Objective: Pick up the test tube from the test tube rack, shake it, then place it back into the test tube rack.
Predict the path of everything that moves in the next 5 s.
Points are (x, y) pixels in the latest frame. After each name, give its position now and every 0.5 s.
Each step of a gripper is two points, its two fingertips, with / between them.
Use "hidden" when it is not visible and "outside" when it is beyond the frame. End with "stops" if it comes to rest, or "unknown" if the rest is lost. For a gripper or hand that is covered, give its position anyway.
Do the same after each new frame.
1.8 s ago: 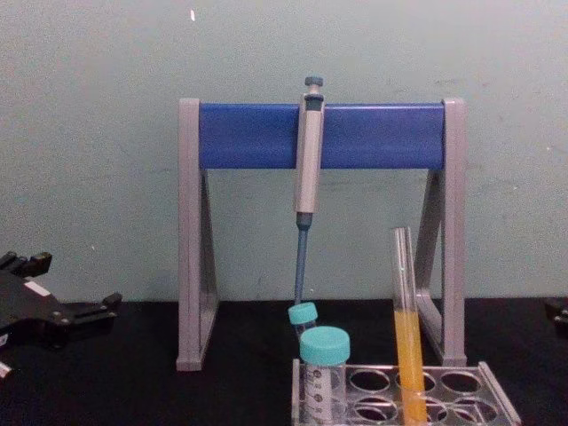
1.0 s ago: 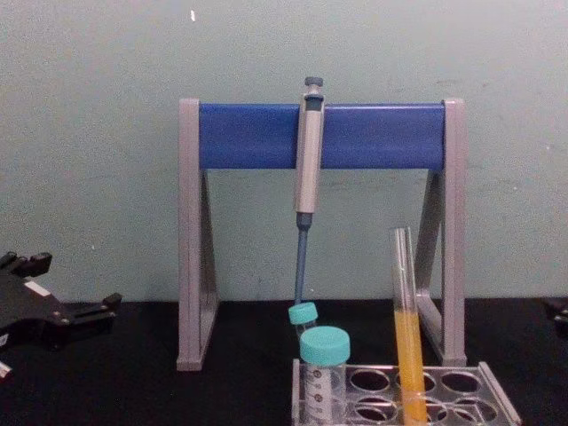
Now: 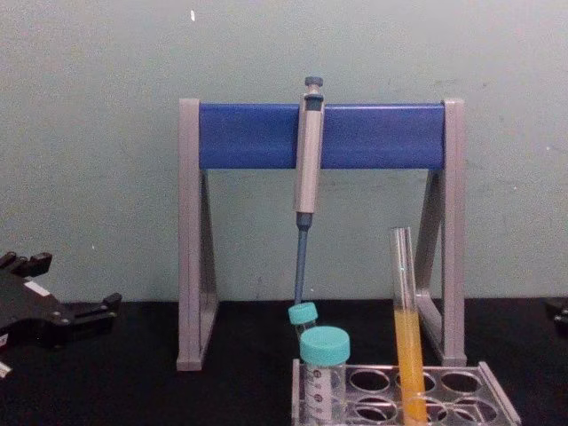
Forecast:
robot's right gripper: (553, 305)/outside (553, 305)/outside (553, 306)/outside (553, 305)/outside (545, 316)/outside (497, 324)/(559, 292) (426, 334)/(482, 304) (376, 335)/(432, 305) (354, 322)/(410, 297) (351, 318)/(407, 294) (357, 315)/(400, 297)

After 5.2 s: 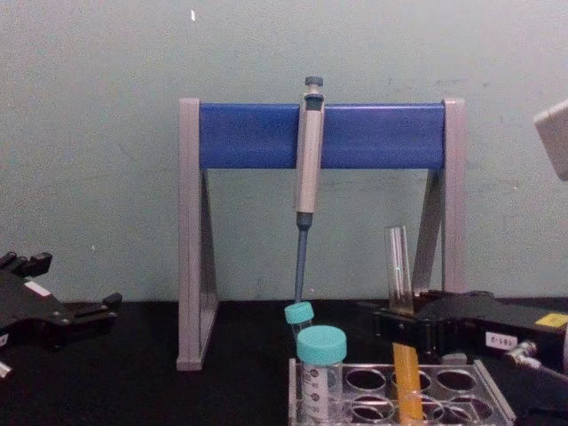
glass test tube with orange liquid: (404, 331) (403, 331) (402, 331) (412, 324) (422, 296) (419, 239) (415, 225) (460, 236) (445, 258) (383, 231) (399, 219)
robot's right gripper: (362, 313)/(396, 299) (376, 309)/(389, 303) (377, 309)/(390, 303) (386, 296)/(399, 289) (398, 267)/(411, 259) (395, 204)/(409, 197) (391, 197)/(405, 191) (438, 208)/(452, 201) (415, 229)/(429, 221) (357, 196)/(371, 190) (377, 192)/(392, 188)

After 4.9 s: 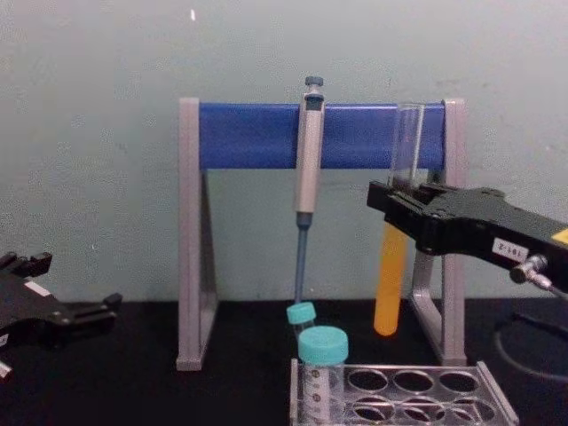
glass test tube with orange liquid: (398, 219) (405, 218) (452, 233) (427, 250) (397, 222) (415, 212) (428, 211) (436, 216) (442, 248) (395, 232) (407, 211)
robot's right gripper: (376, 192)/(390, 187) (384, 190)/(399, 185) (430, 199)/(445, 194) (409, 224)/(424, 218) (363, 189)/(378, 185) (399, 185)/(413, 181) (398, 185)/(413, 181) (423, 184)/(438, 179) (432, 219)/(447, 213) (360, 207)/(374, 202) (386, 178)/(401, 174)

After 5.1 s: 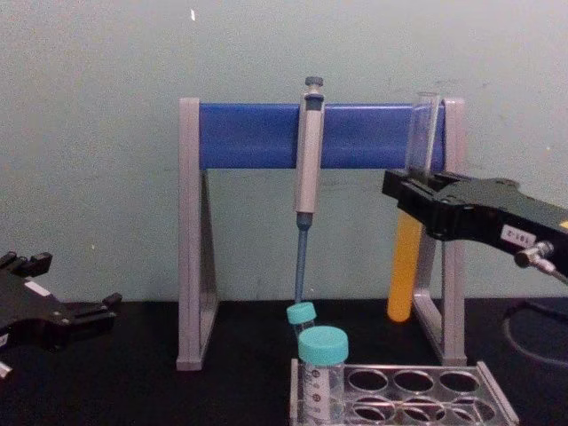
glass test tube with orange liquid: (413, 207) (418, 206) (417, 206) (416, 205) (416, 206) (416, 222) (419, 251) (421, 262) (424, 274) (426, 289) (425, 308)
robot's right gripper: (393, 179)/(407, 175) (396, 178)/(411, 174) (396, 177)/(410, 173) (395, 177)/(409, 173) (394, 179)/(408, 175) (393, 193)/(408, 189) (395, 224)/(410, 219) (399, 232)/(414, 227) (401, 244)/(416, 239) (403, 259)/(418, 254) (402, 278)/(416, 272)

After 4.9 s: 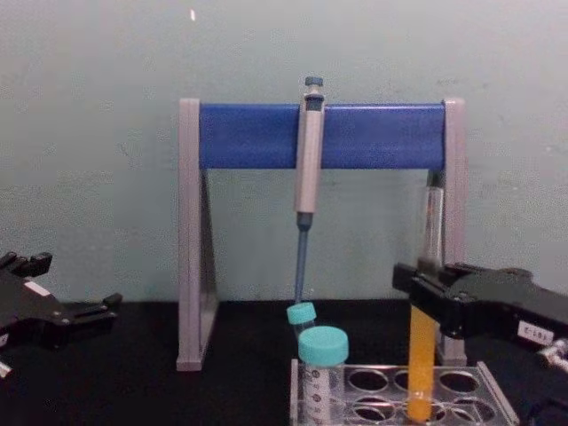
glass test tube with orange liquid: (425, 304) (423, 320) (422, 329) (419, 333) (416, 333) (407, 332) stops
robot's right gripper: (402, 274)/(417, 269) (401, 292)/(416, 286) (398, 306)/(413, 300) (395, 312)/(409, 306) (392, 314)/(410, 307) (376, 319)/(423, 300) (371, 322)/(432, 297) (466, 317)/(532, 291) (553, 357)/outside (529, 402)/outside (522, 410)/outside

